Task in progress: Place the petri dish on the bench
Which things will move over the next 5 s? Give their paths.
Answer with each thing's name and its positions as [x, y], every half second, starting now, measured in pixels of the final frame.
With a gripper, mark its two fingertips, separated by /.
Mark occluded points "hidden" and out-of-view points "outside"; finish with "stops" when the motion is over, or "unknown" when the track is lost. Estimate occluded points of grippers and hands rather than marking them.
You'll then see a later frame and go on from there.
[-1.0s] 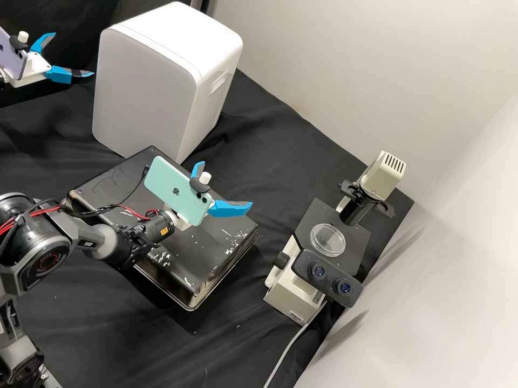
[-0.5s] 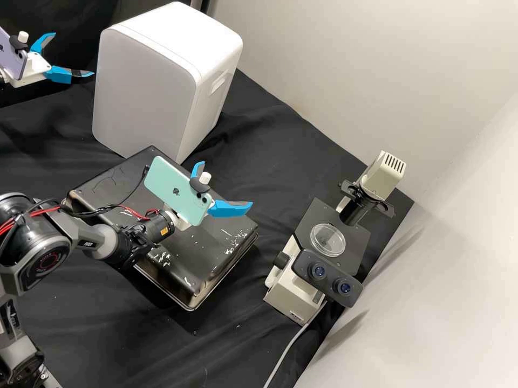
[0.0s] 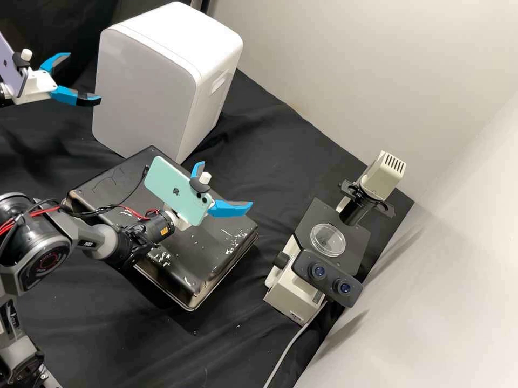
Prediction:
left gripper: [101, 99]/[70, 53] [100, 131]/[81, 81] [100, 139]/[84, 88] [100, 146]/[87, 94] [99, 147]/[87, 95] [99, 147]/[87, 95] [99, 149]/[87, 96] [99, 152]/[88, 98] stops
right gripper: [253, 203]/[204, 162] [253, 203]/[204, 162] [253, 203]/[204, 162] [253, 203]/[204, 162] [257, 208]/[210, 166] [273, 224]/[231, 180] [296, 224]/[255, 179] [310, 235]/[271, 190] [324, 243]/[287, 197] [336, 249]/[300, 202] [348, 255]/[313, 208]

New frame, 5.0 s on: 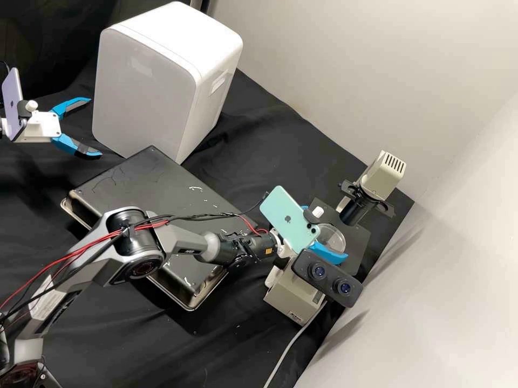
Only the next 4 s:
clear petri dish: [328, 240] [329, 237] [329, 235] [327, 229] [323, 223] [321, 220] [318, 219] [304, 218] [298, 218]
right gripper: [348, 255]/[313, 208] [352, 250]/[316, 205] [352, 248]/[318, 203] [346, 242]/[317, 203] [339, 235]/[314, 204] [335, 232]/[312, 203] [332, 230]/[309, 202] [319, 229]/[294, 201] [313, 228]/[289, 200]

